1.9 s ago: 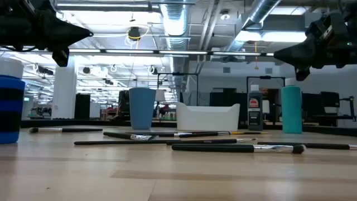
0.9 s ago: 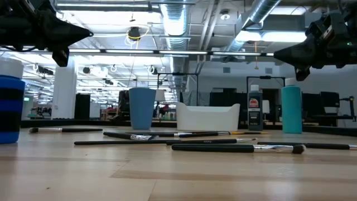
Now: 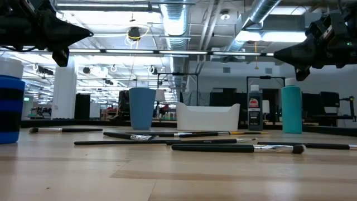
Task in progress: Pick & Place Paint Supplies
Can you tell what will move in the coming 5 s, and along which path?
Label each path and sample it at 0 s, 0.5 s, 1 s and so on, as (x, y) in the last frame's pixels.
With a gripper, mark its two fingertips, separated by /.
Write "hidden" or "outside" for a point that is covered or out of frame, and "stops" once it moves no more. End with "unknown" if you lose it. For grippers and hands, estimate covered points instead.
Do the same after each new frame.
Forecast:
robot's left gripper: (89, 34)/(89, 33) (89, 30)/(89, 30) (89, 24)/(89, 24) (89, 22)/(89, 21) (92, 28)/(90, 22) (92, 31)/(90, 20) (93, 32)/(89, 18) stops
robot's right gripper: (274, 56)/(274, 56) (274, 56)/(274, 56) (274, 53)/(274, 54) (275, 32)/(275, 32) outside (260, 21)/(266, 28) (255, 59)/(266, 61) (251, 75)/(263, 78) (248, 77)/(259, 78) (249, 87)/(260, 86) (248, 86)/(257, 86)

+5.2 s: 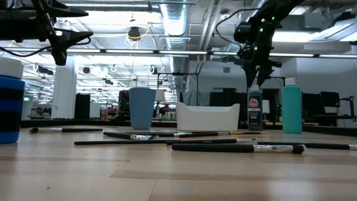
dark gray paint bottle: (255, 108) (255, 108) (251, 104) (241, 93) (226, 80) (218, 86) (218, 99) (218, 103) stops
robot's right gripper: (248, 89)/(257, 88) (249, 92)/(256, 91) (250, 91)/(255, 91) (241, 78)/(246, 78) (227, 60)/(231, 61) (217, 70)/(221, 72) (212, 84)/(217, 85) (213, 88)/(218, 88) (211, 87)/(221, 88) (223, 55)/(234, 60) (276, 49)/(289, 49)

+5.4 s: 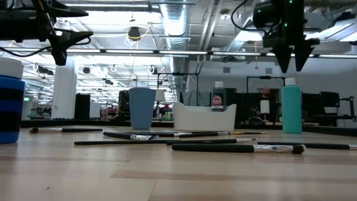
teal paint bottle: (292, 107) (292, 107) (292, 107) (292, 107) (273, 101) (249, 94) (226, 87) (225, 102) (223, 104) stops
robot's right gripper: (283, 74)/(297, 73) (282, 82)/(296, 82) (283, 86)/(293, 85) (287, 86)/(291, 86) (269, 67)/(274, 68) (238, 46)/(242, 48) (226, 67)/(231, 69) (223, 82)/(228, 82) (221, 81)/(226, 82) (240, 55)/(249, 58) (278, 18)/(288, 28)

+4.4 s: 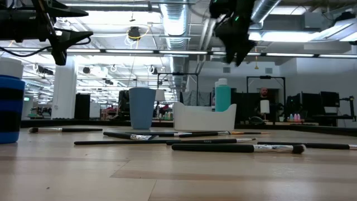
white paint bottle: hidden hidden hidden hidden hidden hidden hidden hidden hidden (349, 93) (275, 82)
robot's right gripper: (229, 63)/(237, 65) (267, 23)/(276, 32) outside outside outside outside outside outside outside (342, 51)/(343, 55) (274, 50)/(277, 54)

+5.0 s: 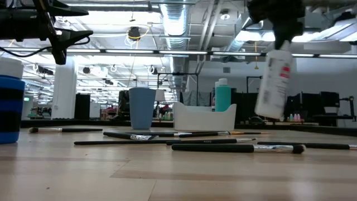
white paint bottle: (275, 82) (227, 67) (204, 77) (199, 93) (204, 102) (204, 103) (201, 105) stops
robot's right gripper: (274, 50)/(277, 54) (232, 42)/(235, 46) (197, 52)/(200, 55) (200, 76)/(203, 77) (203, 81)/(206, 81) (203, 84)/(207, 84) (198, 81)/(204, 82) (208, 48)/(216, 53) outside outside outside

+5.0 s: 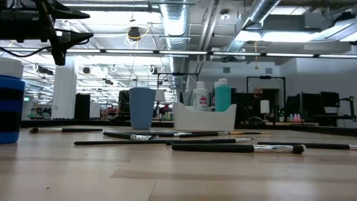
red paint bottle: hidden hidden hidden hidden hidden hidden hidden (240, 59) (207, 71) (209, 94) (208, 100)
robot's right gripper: outside outside outside outside outside outside outside/(341, 1) (235, 34)/(234, 37) (212, 45)/(213, 47) (212, 72)/(213, 72) (212, 77)/(213, 77)

